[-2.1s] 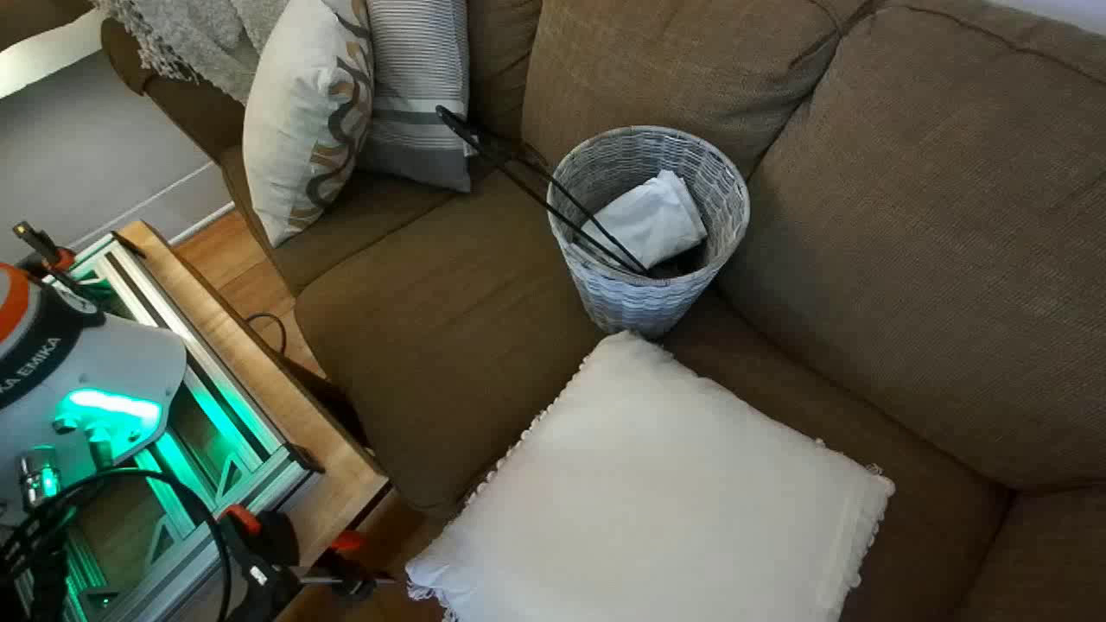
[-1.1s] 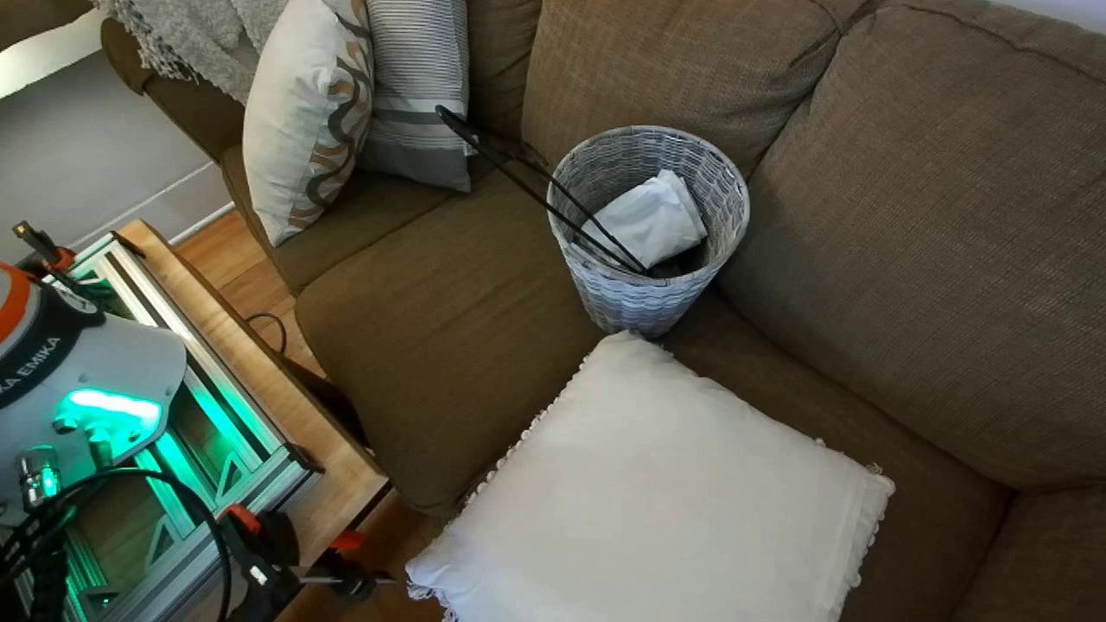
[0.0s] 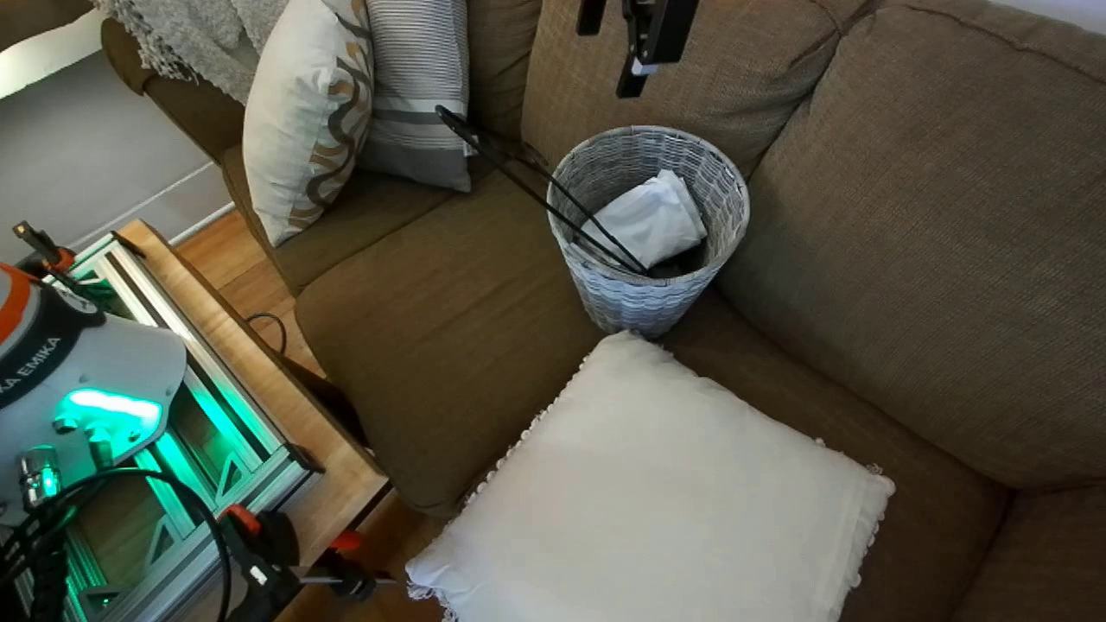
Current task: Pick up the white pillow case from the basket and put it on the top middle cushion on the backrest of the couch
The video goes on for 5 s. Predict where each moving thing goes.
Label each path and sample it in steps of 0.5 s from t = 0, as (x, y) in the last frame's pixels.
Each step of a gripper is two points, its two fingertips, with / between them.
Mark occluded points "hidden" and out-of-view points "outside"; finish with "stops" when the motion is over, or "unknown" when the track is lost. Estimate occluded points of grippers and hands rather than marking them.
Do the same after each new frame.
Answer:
black robot gripper: (588, 31)/(627, 93) (588, 31)/(627, 93) (601, 37)/(642, 99) (632, 65)/(675, 124) (645, 127)/(691, 175) (649, 139)/(691, 184) (652, 166)/(689, 206) (630, 199)/(669, 219) (623, 201)/(660, 214) (635, 217)/(664, 228) (651, 211)/(667, 216)

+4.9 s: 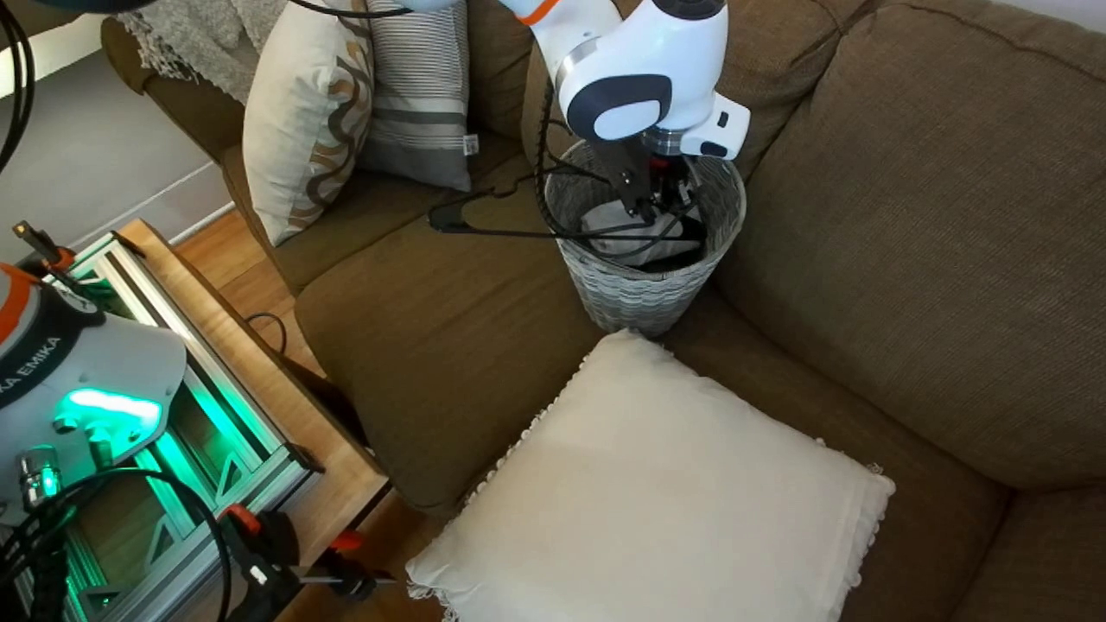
white folded pillow case: (639, 230) (664, 193) (637, 102) (607, 8) (535, 8) hidden hidden hidden hidden hidden hidden
black clothes hanger: (560, 207) (568, 198) (580, 199) (592, 202) stops
black robot gripper: (648, 216)/(664, 221) (674, 177)/(686, 181) outside outside outside outside outside outside outside outside outside

